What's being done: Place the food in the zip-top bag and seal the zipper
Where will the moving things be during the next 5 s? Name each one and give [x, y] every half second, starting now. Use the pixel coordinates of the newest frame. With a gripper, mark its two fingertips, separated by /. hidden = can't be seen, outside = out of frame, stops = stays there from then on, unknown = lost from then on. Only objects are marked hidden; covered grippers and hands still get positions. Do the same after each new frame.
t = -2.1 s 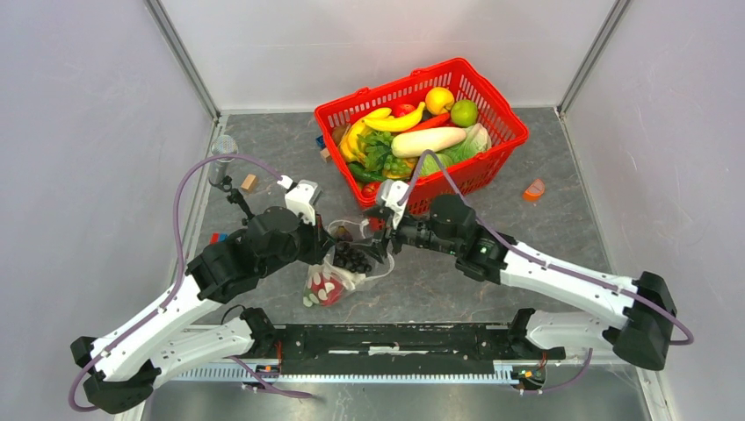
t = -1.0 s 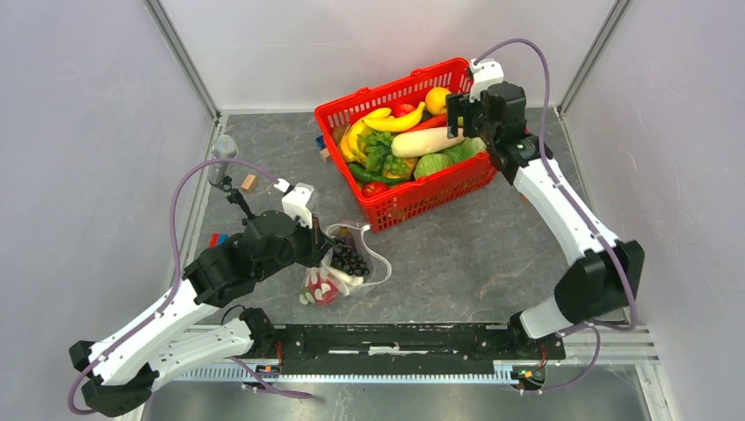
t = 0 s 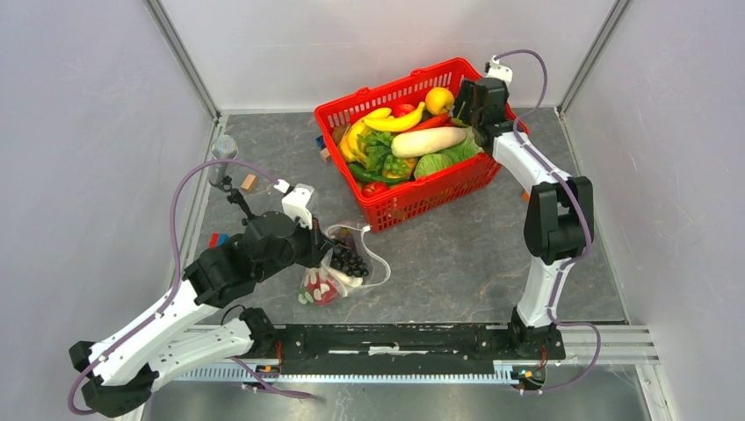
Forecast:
green pear: [463, 113] [462, 113] [455, 112] [429, 140] [393, 207] [367, 245] [351, 256] [350, 265] stops
robot's right gripper: [459, 105]/[483, 112] [466, 104]/[474, 107] [464, 95]/[476, 95] [434, 132]/[443, 127] [397, 208]/[399, 195] [361, 265]/[361, 251] [346, 255]/[349, 242] [347, 268]/[352, 238] [363, 230]/[379, 199] [429, 113]/[466, 99] [437, 89]/[467, 86]

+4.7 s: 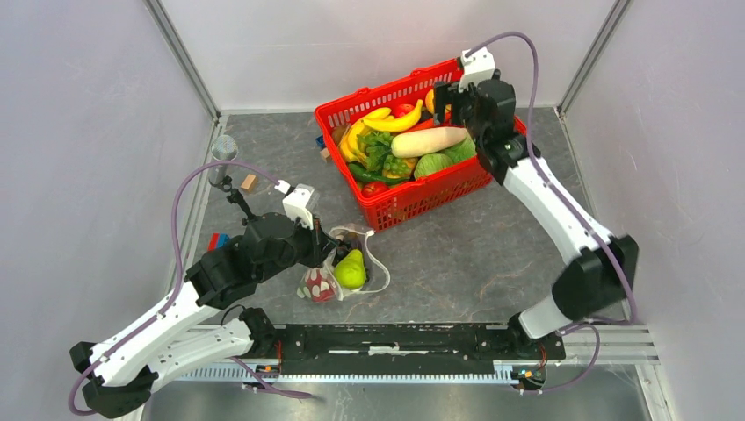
green pear: [350, 270] [348, 270] [347, 270] [347, 270] [347, 270] [348, 270] [346, 272] [338, 276] [333, 281] stops
yellow-orange citrus fruit: [439, 100] [439, 100] [439, 100] [440, 89] [436, 117] [400, 196] [359, 254] [346, 249] [341, 256] [356, 271] [360, 278]
robot's right gripper: [438, 99]/[472, 91] [430, 94]/[459, 91] [427, 104]/[451, 102] [429, 96]/[453, 93] [428, 117]/[449, 108] [393, 208]/[405, 184] [355, 279]/[359, 250] [341, 261]/[355, 235] [333, 272]/[346, 240] [359, 261]/[376, 233] [379, 270]/[389, 259]

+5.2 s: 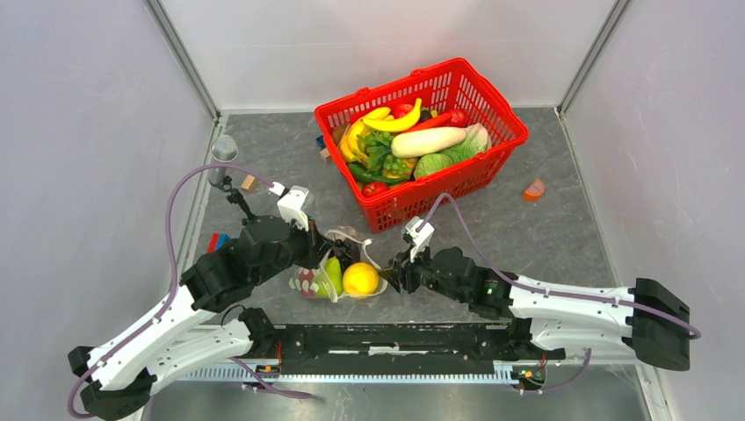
clear polka-dot zip-top bag: [340, 269] [340, 270] [357, 271] [372, 280] [378, 272] [377, 271] [378, 271] [382, 271] [387, 271] stops
green pear: [331, 278] [329, 281] [349, 292] [372, 308] [371, 295] [366, 292] [364, 293] [368, 293] stops
yellow-orange citrus fruit: [360, 279] [359, 283] [366, 274] [376, 257] [386, 246] [382, 244] [382, 245] [387, 244] [395, 243] [397, 247] [404, 250]
bunch of dark grapes: [343, 256] [343, 256] [358, 261] [372, 279] [378, 269] [375, 269] [374, 269] [378, 270] [386, 271] stops
red fruit: [306, 281] [306, 279] [344, 296] [388, 322] [388, 313] [385, 311] stops
purple eggplant: [352, 252] [352, 254] [371, 261] [388, 280] [401, 277] [400, 277] [401, 277] [404, 278] [409, 278] stops
robot's left gripper: [333, 241]/[333, 241] [334, 242]/[334, 242] [345, 249]/[345, 249] [353, 259]/[354, 259] [323, 243]/[350, 260] [335, 258]/[359, 269] [345, 254]/[356, 258] [365, 256]/[365, 256] [366, 255]/[366, 255] [370, 254]/[370, 254] [376, 257]/[376, 257]
robot's right gripper: [379, 271]/[387, 262] [378, 273]/[379, 272] [390, 254]/[390, 254] [395, 245]/[395, 245] [399, 242]/[399, 242] [397, 241]/[397, 241] [392, 242]/[392, 242] [375, 249]/[381, 244] [382, 246]/[397, 227] [439, 201]/[456, 189] [429, 236]/[437, 211]

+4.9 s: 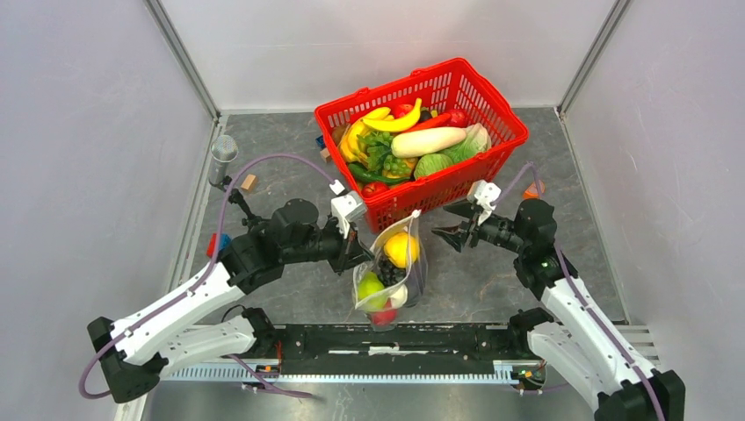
clear polka-dot zip-top bag: [390, 269] [395, 275] [395, 276] [396, 276] [402, 265] [408, 255] stops
green pear: [371, 291] [375, 290] [374, 290] [374, 290] [377, 277] [384, 266] [384, 261] stops
yellow-orange citrus fruit: [402, 249] [413, 256] [415, 257] [418, 259] [423, 251] [431, 240] stops
bunch of dark grapes: [390, 271] [397, 277] [397, 277] [399, 277] [401, 266] [408, 255] stops
red fruit: [382, 313] [380, 311] [379, 309] [381, 308] [384, 297] [392, 280] stops
white garlic bulb: [398, 295] [399, 301] [398, 301] [399, 301] [400, 290] [407, 277] stops
purple eggplant: [413, 276] [417, 284] [419, 285] [422, 285] [425, 279] [431, 268] stops
robot's left gripper: [374, 256]/[374, 256] [382, 258]/[382, 258] [383, 259]/[383, 259] [383, 259]/[383, 259] [369, 230]/[381, 265] [387, 199]/[406, 233] [439, 214]/[449, 244] [451, 220]/[454, 236] [451, 227]/[451, 229] [444, 228]/[445, 230] [429, 226]/[429, 229]
robot's right gripper: [431, 229]/[441, 208] [427, 243]/[428, 216] [429, 244]/[426, 228] [428, 242]/[428, 242] [435, 234]/[435, 234] [440, 226]/[440, 226] stops

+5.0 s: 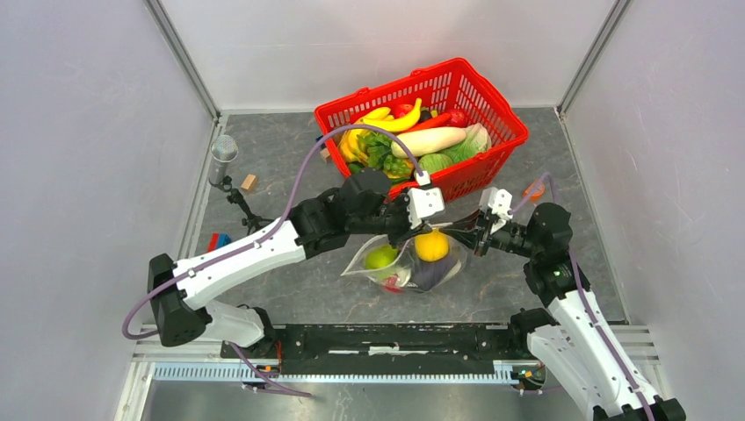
red fruit: [392, 280] [389, 282] [388, 284] [390, 281] [383, 277] [376, 281] [375, 281] [376, 280] stops
purple eggplant: [433, 272] [430, 276] [430, 281] [432, 275] [425, 271] [418, 274] stops
robot's left gripper: [430, 226]/[430, 228] [429, 234]/[430, 237] [431, 238]/[432, 241] [426, 237]/[426, 240] [399, 239]/[400, 241] [388, 242]/[388, 244] [387, 244]/[388, 246] [390, 246]/[391, 248] [391, 246]/[391, 248] [387, 242]/[388, 244] [379, 239]/[380, 241]
robot's right gripper: [441, 226]/[441, 226] [436, 249]/[441, 222] [433, 245]/[434, 235] [437, 229]/[437, 229] [440, 223]/[440, 223] [444, 221]/[444, 220] [436, 232]/[443, 203] [414, 257]/[412, 228] [398, 244]/[398, 241] [410, 236]/[410, 236] [413, 234]/[413, 234]

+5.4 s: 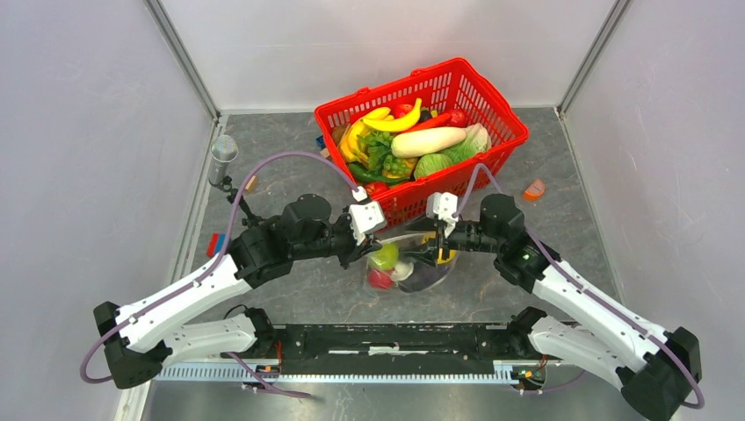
clear polka-dot zip-top bag: [410, 262] [411, 262] [412, 261] [434, 252] [447, 243] [434, 285] [423, 318] stops
green pear: [384, 256] [385, 255] [385, 249] [405, 233] [419, 226] [404, 285] [391, 333] stops
yellow-orange citrus fruit: [438, 250] [440, 252] [440, 257] [455, 261] [471, 254] [460, 302] [449, 339] stops
bunch of dark grapes: [411, 258] [412, 258] [412, 257] [429, 249] [444, 242] [438, 280] [432, 309] stops
red fruit: [380, 277] [380, 275] [377, 269] [393, 251] [410, 238] [406, 267] [400, 290] stops
white garlic bulb: [402, 270] [401, 270] [398, 268] [410, 255] [425, 247] [420, 282] [416, 308] stops
purple eggplant: [424, 276] [424, 276] [421, 277] [429, 275] [446, 264] [448, 280] [447, 294] stops
robot's left gripper: [380, 243]/[381, 245] [380, 243]/[381, 246] [366, 237]/[368, 240] [327, 211]/[354, 239] [312, 208]/[344, 230] [306, 205]/[339, 224] [312, 208]/[344, 227] [319, 212]/[351, 232] [327, 216]/[357, 235] [294, 203]/[326, 205] [268, 205]/[299, 194]
robot's right gripper: [400, 251]/[403, 228] [392, 240]/[392, 238] [397, 233]/[397, 233] [415, 222]/[415, 222] [434, 215]/[434, 215] [387, 304]/[385, 289] [398, 287]/[402, 271] [405, 330]/[406, 314] [399, 301]/[411, 275] [477, 202]/[515, 198] [507, 214]/[538, 220]

